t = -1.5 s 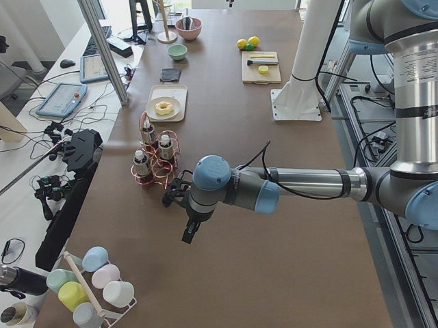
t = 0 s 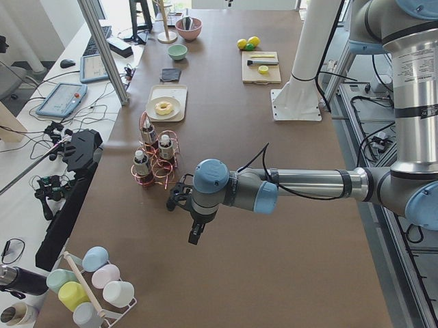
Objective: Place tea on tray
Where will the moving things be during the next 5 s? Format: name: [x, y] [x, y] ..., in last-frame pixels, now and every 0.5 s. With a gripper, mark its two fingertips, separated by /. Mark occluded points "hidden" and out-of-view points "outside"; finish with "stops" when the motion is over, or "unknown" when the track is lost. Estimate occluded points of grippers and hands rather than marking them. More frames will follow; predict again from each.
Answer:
tea bottle with white cap: [166, 152] [166, 152] [166, 152] [166, 152] [166, 152] [166, 152] [166, 152] [166, 152] [166, 151] [167, 145] [167, 138]
robot's left gripper: [195, 239]/[204, 216] [198, 236]/[206, 213] [195, 229]/[204, 206] [185, 189]/[191, 168] [181, 151]/[186, 133] [170, 142]/[177, 126] [163, 144]/[169, 129] [161, 146]/[167, 133] [163, 144]/[166, 137] [164, 140]/[166, 135] [158, 131]/[160, 125]

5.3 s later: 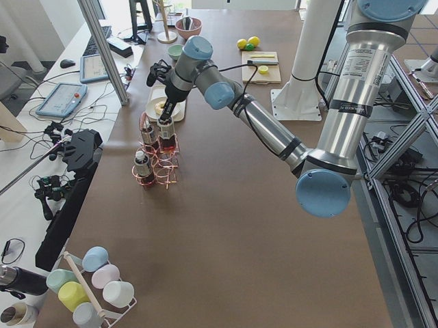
tea bottle with white cap: [167, 134] [187, 111] [199, 97] [208, 88] [215, 82] [219, 85] [223, 88] [225, 90] stops
robot's left gripper: [163, 120]/[165, 114] [184, 96]/[186, 90] [195, 75]/[196, 70] [198, 62]/[198, 58] [217, 70]/[216, 66] [222, 75]/[222, 72] [223, 77]/[223, 73] [223, 78]/[223, 74] [223, 78]/[223, 75] [224, 79]/[224, 69] [218, 82]/[219, 72]
robot's right gripper: [228, 4]/outside [228, 4]/outside [228, 4]/outside [228, 4]/outside [228, 4]/outside [228, 4]/outside [229, 4]/outside [229, 4]/outside [228, 4]/outside [222, 5]/[219, 1] [217, 17]/[216, 13]

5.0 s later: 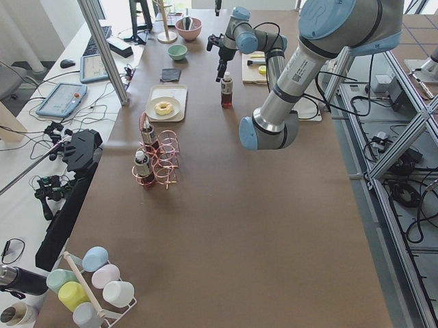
robot's left gripper: [217, 83]/[218, 73] [205, 97]/[209, 86] [194, 121]/[201, 109] [191, 145]/[199, 130] [191, 152]/[200, 137] [192, 151]/[200, 136] [193, 152]/[201, 136] [193, 152]/[201, 136] [194, 152]/[202, 136] [194, 160]/[203, 144] [196, 176]/[205, 158]
robot's right gripper: [216, 18]/[216, 15] [220, 47]/[222, 43] [230, 63]/[232, 57] [231, 73]/[232, 65] [228, 78]/[226, 69] [227, 80]/[225, 71] [227, 80]/[225, 73] [226, 79]/[225, 75] [222, 75]/[222, 72] [212, 64]/[212, 60] [197, 54]/[197, 50]

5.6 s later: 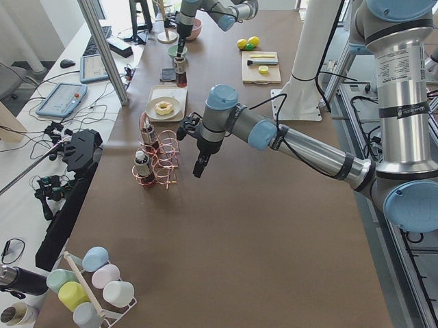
tea bottle with white cap: [181, 71] [169, 77] [167, 79] stops
robot's left gripper: [197, 176]/[206, 159] [196, 177]/[205, 159] [200, 181]/[209, 163] [201, 179]/[210, 161] [201, 179]/[210, 161] [202, 181]/[210, 162] [197, 184]/[204, 165] [195, 193]/[204, 173] [192, 207]/[201, 188] [194, 211]/[205, 191] [200, 217]/[211, 197]
robot's right gripper: [178, 58]/[178, 54] [166, 63]/[167, 60] [163, 67]/[164, 64] [163, 67]/[164, 64] [163, 68]/[164, 62] [168, 57]/[169, 49] [192, 35]/[191, 28] [204, 20]/[201, 12] [214, 9]/[210, 2] [222, 7]/[218, 0] [225, 8]/[220, 2]

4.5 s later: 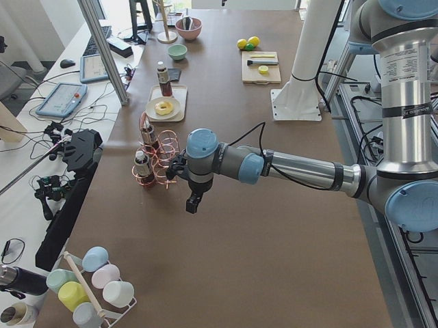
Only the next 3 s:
robot's left gripper: [194, 211]/[205, 191] [200, 217]/[211, 197] [197, 221]/[209, 201] [197, 221]/[209, 201] stops

